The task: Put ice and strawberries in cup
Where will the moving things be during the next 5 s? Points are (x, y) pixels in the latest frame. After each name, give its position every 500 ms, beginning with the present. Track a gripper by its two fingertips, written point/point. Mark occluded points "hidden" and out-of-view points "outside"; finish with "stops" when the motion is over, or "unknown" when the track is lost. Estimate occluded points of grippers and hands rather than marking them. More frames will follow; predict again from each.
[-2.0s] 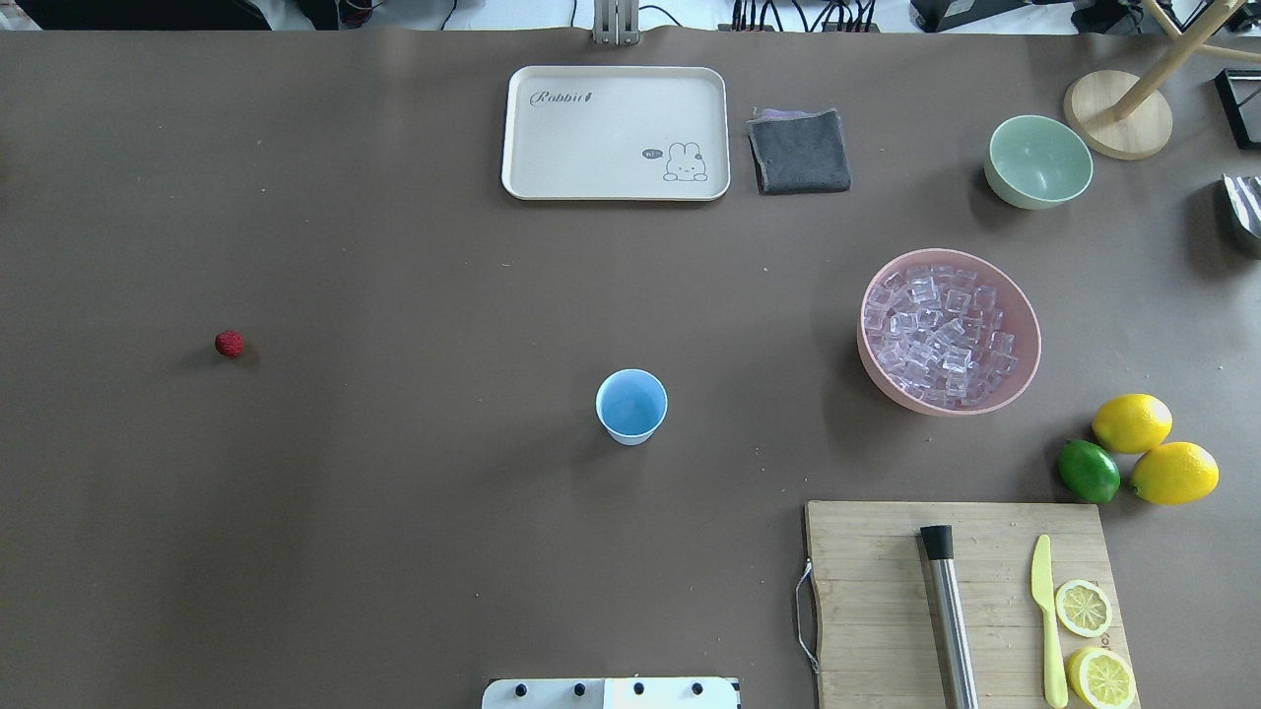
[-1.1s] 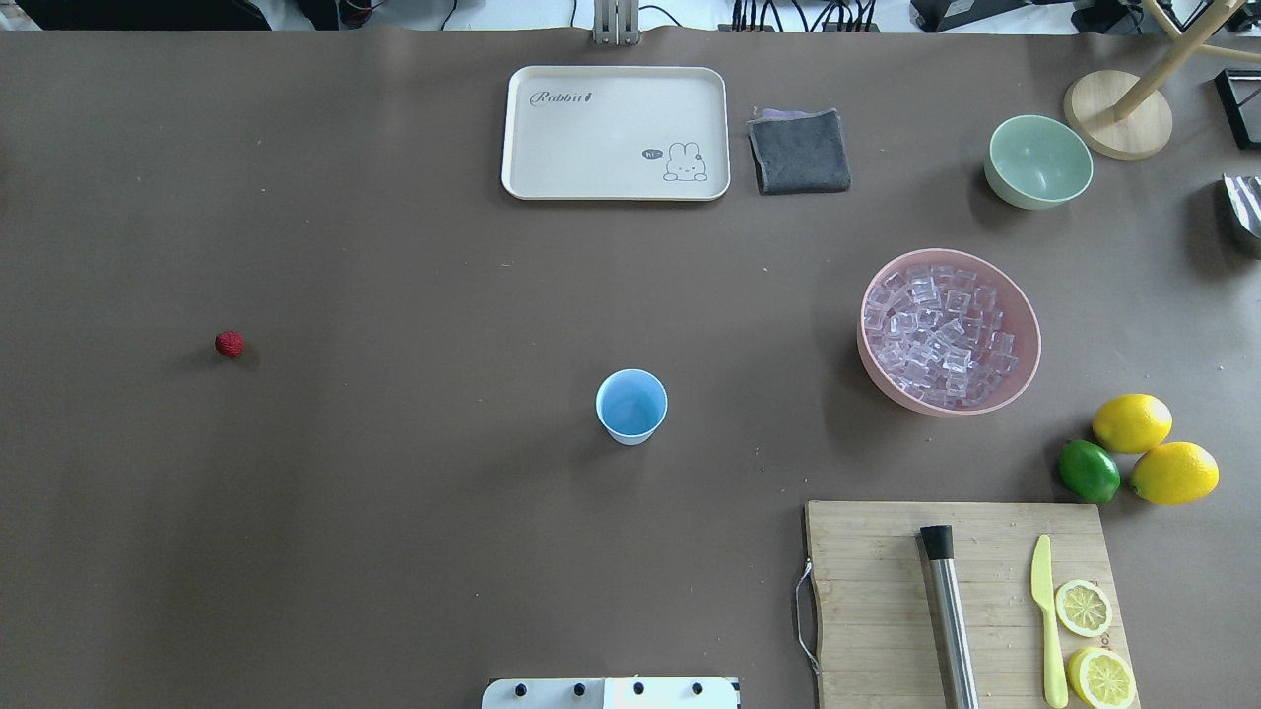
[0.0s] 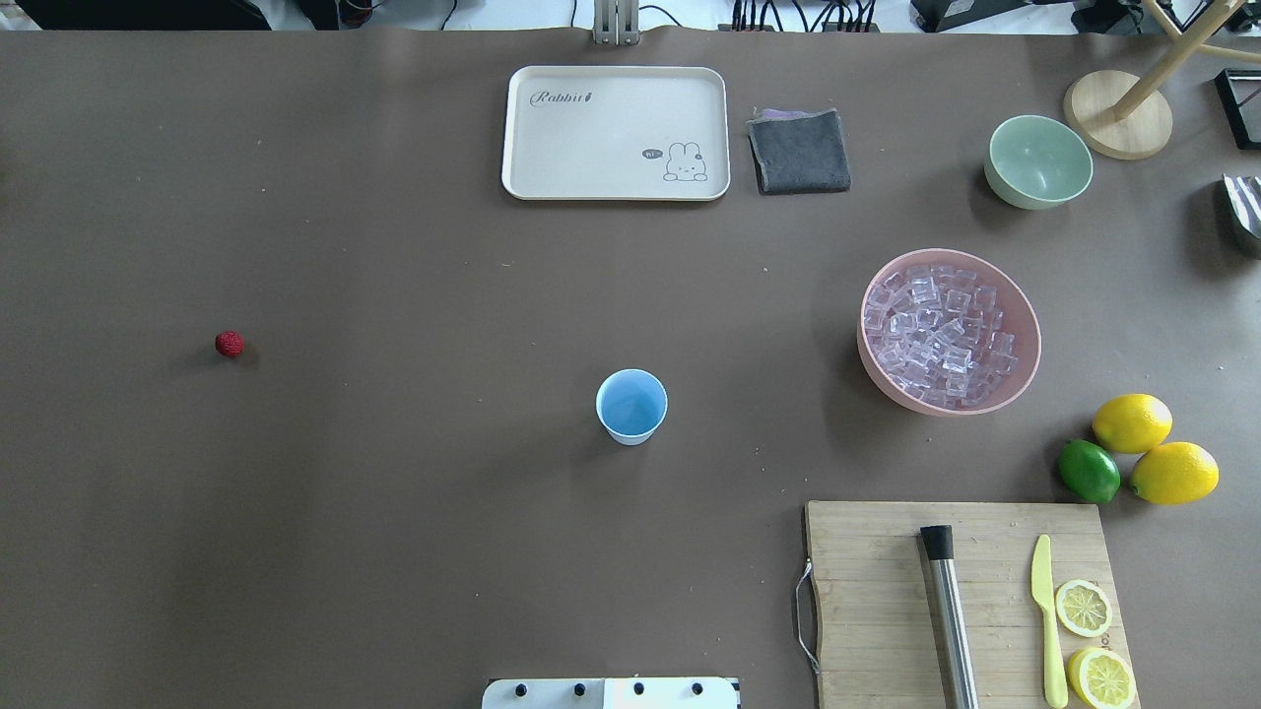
robot's right gripper: outside outside (1211, 288)/outside (1034, 295)/(1107, 311) (938, 317)/(1007, 337) (911, 340)/(964, 353) (903, 343)/(941, 352) (904, 346)/(941, 354) (899, 352)/(932, 358) (905, 354)/(926, 358) (911, 343)/(932, 347)

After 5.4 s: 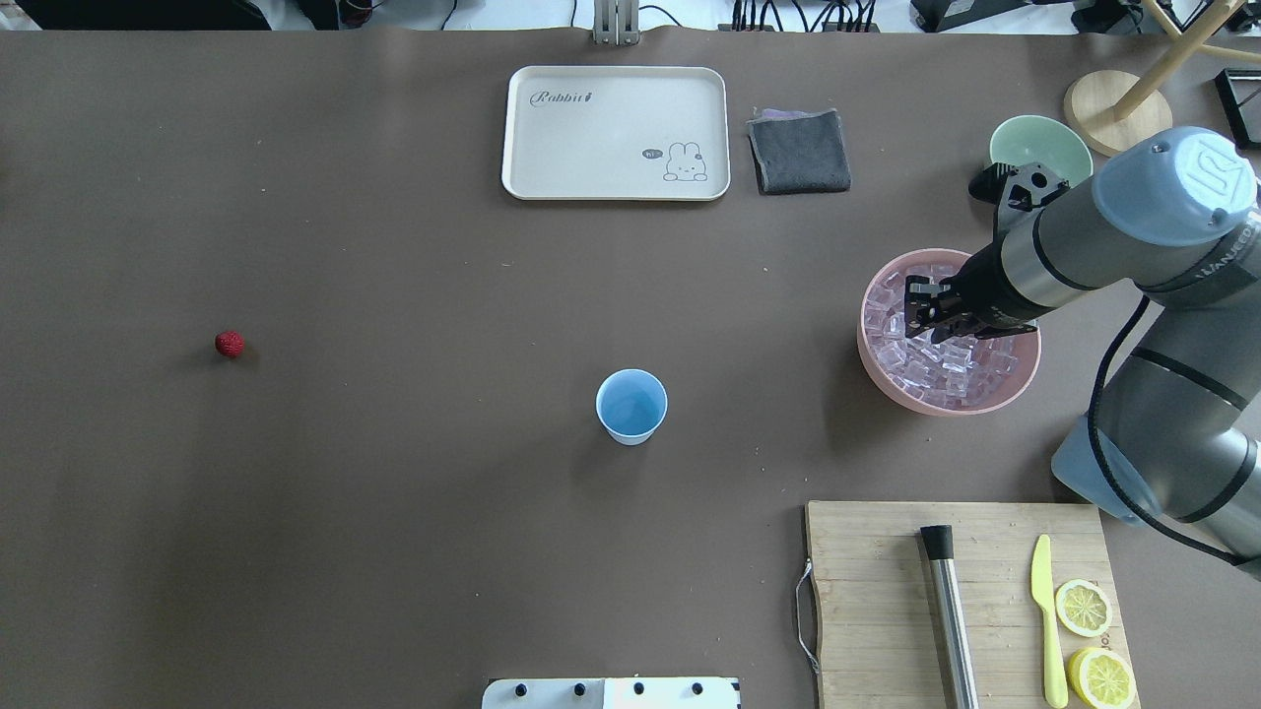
clear ice cube: (946, 339) (826, 342) (695, 379) (625, 402) hidden (633, 418) stops
robot's right gripper: (906, 329)/(927, 334) (803, 331)/(825, 336) (679, 375)/(702, 381) (619, 401)/(641, 407) (620, 407)/(642, 413) (605, 401)/(653, 413) (669, 357)/(722, 371) (807, 315)/(859, 325) (890, 315)/(942, 321) (926, 323)/(979, 328) (934, 327)/(987, 332)

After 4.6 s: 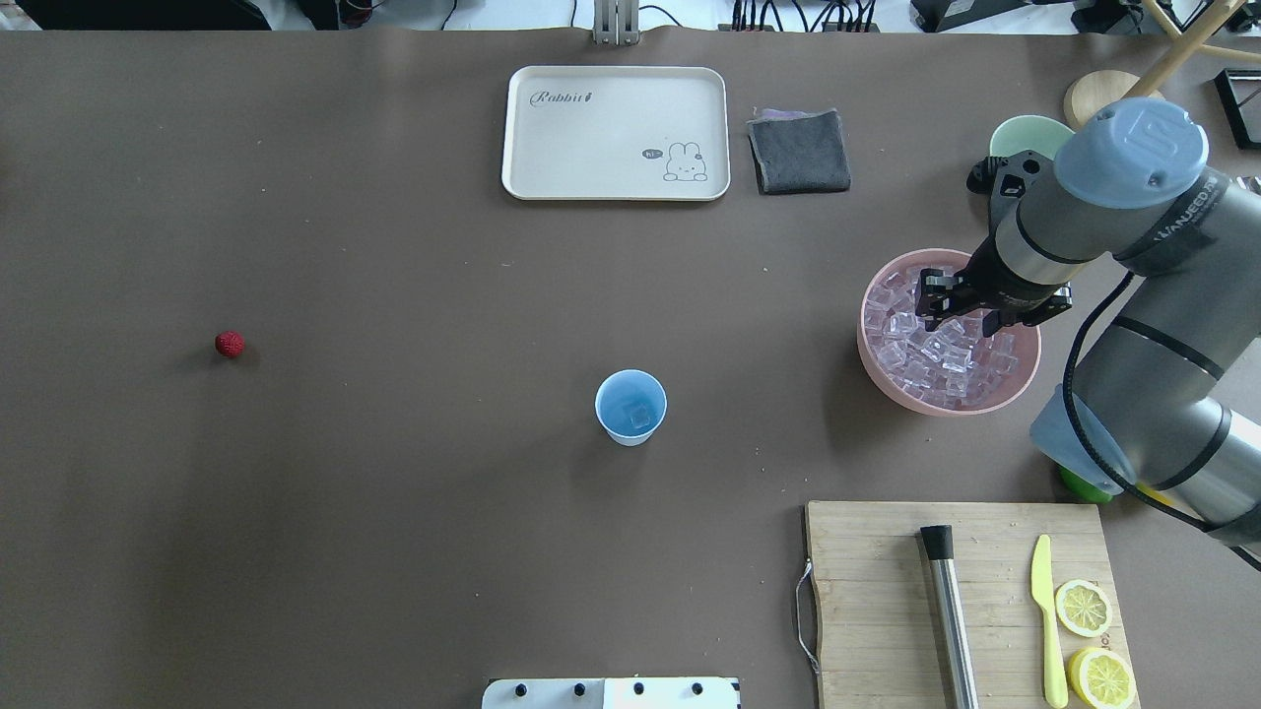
clear ice cube: (958, 360) (958, 360) (958, 360) (958, 361) (961, 362) (917, 355) (849, 345) (726, 373) (651, 400) (630, 411) (627, 417)
robot's right gripper: (928, 324)/(981, 329) (934, 329)/(987, 333) (934, 338)/(985, 342) (935, 353)/(984, 357) (940, 362)/(978, 364) (940, 352)/(968, 354) (850, 337)/(879, 340) (698, 371)/(728, 375) (625, 404)/(655, 408) (607, 399)/(637, 405) (605, 380)/(664, 391)

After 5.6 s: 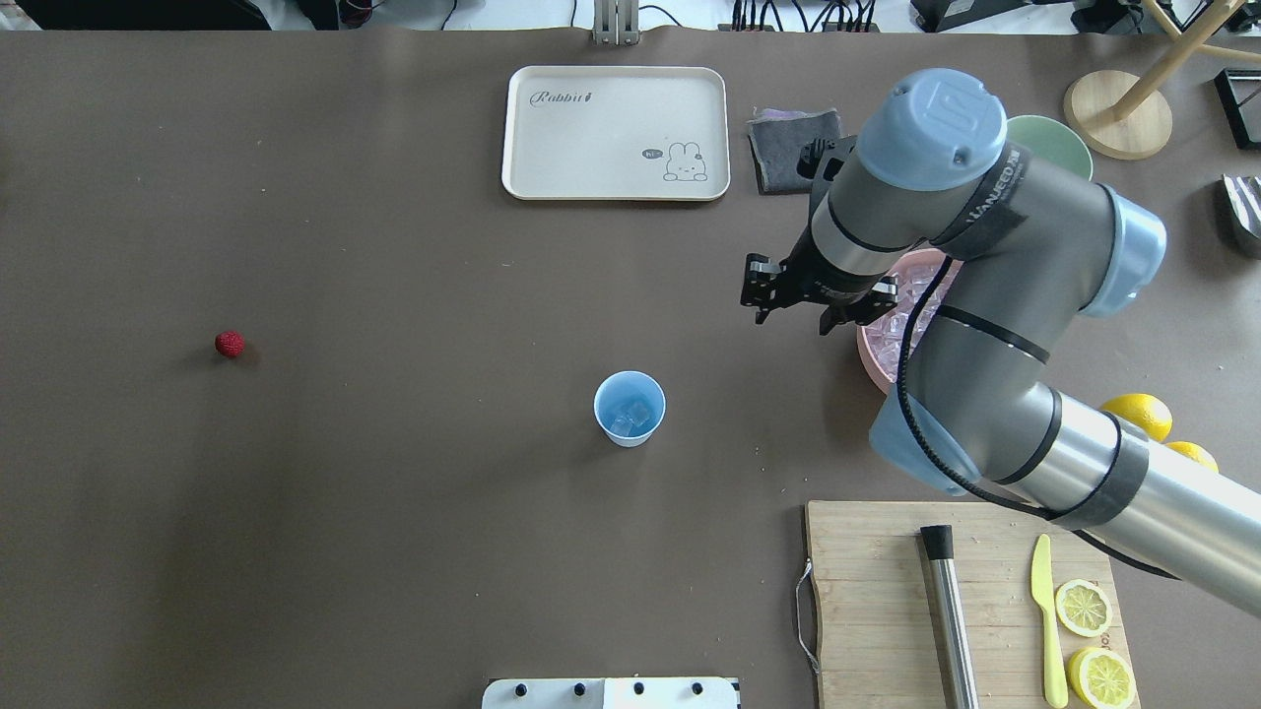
clear ice cube: hidden (956, 384) (956, 384) (956, 384) (956, 384) (956, 384) (957, 384) (951, 373) (923, 352) (803, 338) (703, 361)
robot's right gripper: (763, 317)/(822, 327) (909, 325)/(969, 326) (945, 344)/(1002, 345) (939, 363)/(988, 362) (935, 376)/(979, 374) (934, 378)/(976, 375) (938, 379)/(968, 377) (944, 376)/(962, 375) (918, 343)/(937, 342) (785, 332)/(804, 332) (639, 361)/(659, 363)

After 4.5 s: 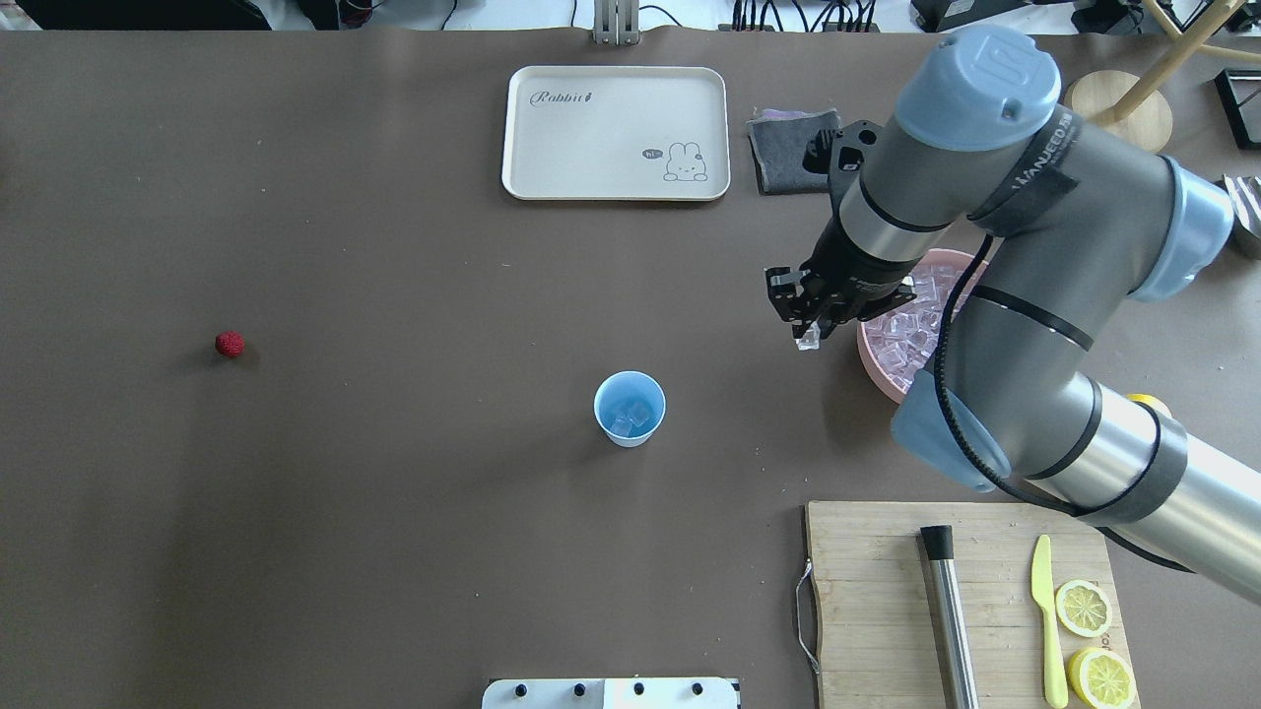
clear ice cube: (808, 337) (708, 360) (619, 383) (625, 410) stops
red strawberry: (231, 345) (231, 345) (231, 345) (231, 345) (231, 345) (231, 345) (231, 345) (231, 345) (231, 345) (254, 342) (293, 338)
robot's left gripper: outside outside outside outside outside (2, 297)/(73, 289) (142, 309)/(213, 307) (199, 327)/(264, 331) (203, 331)/(260, 336) (214, 334)/(251, 337) (226, 329)/(250, 331)
robot's right gripper: (793, 331)/(813, 331) (643, 360)/(663, 362) (607, 377)/(626, 380) (612, 389)/(638, 393) (621, 385)/(692, 394) (748, 325)/(835, 330) (884, 299)/(969, 292) (948, 292)/(1032, 280) (953, 292)/(1037, 280) stops

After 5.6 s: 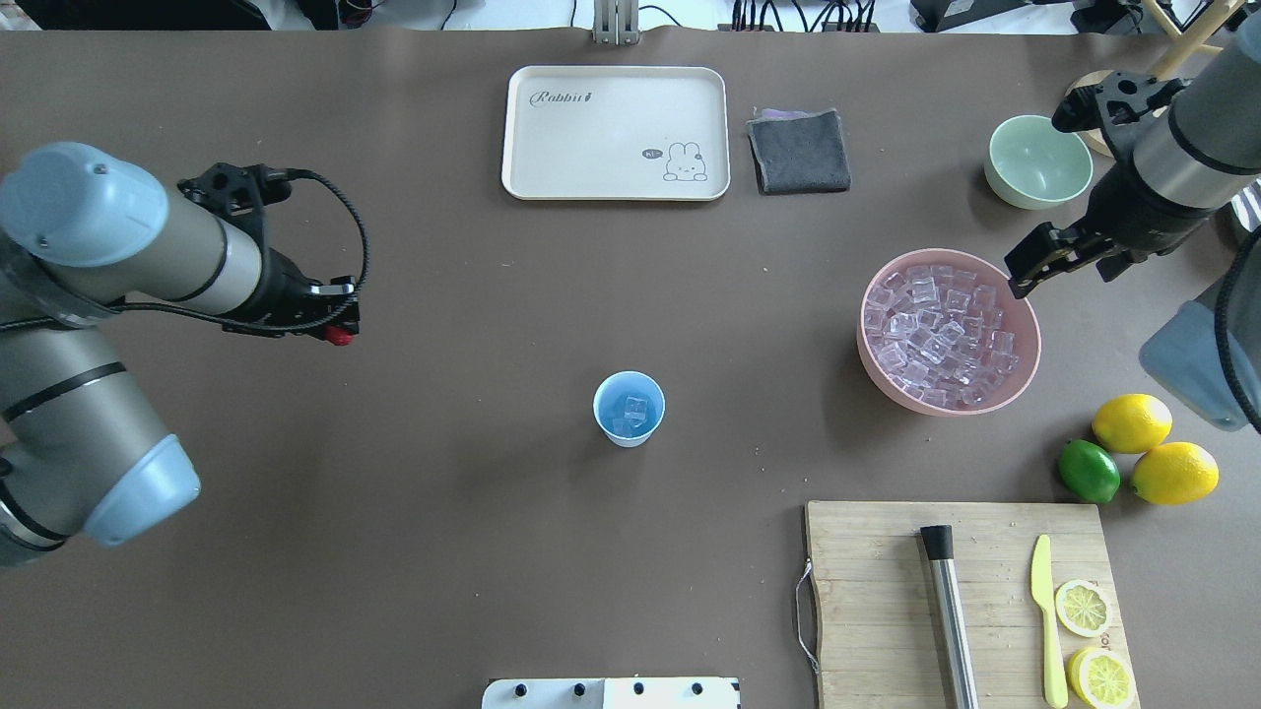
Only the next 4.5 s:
red strawberry: (337, 333) (504, 378) (597, 409) (628, 417) stops
robot's left gripper: (325, 323)/(351, 319) (493, 374)/(520, 367) (593, 402)/(621, 395) (615, 404)/(643, 398) (563, 384)/(640, 371) (298, 263)/(381, 268) outside/(10, 262) outside outside outside
robot's right gripper: (1015, 291)/(1097, 275) (1183, 289)/(1259, 263) outside outside outside outside outside outside outside outside

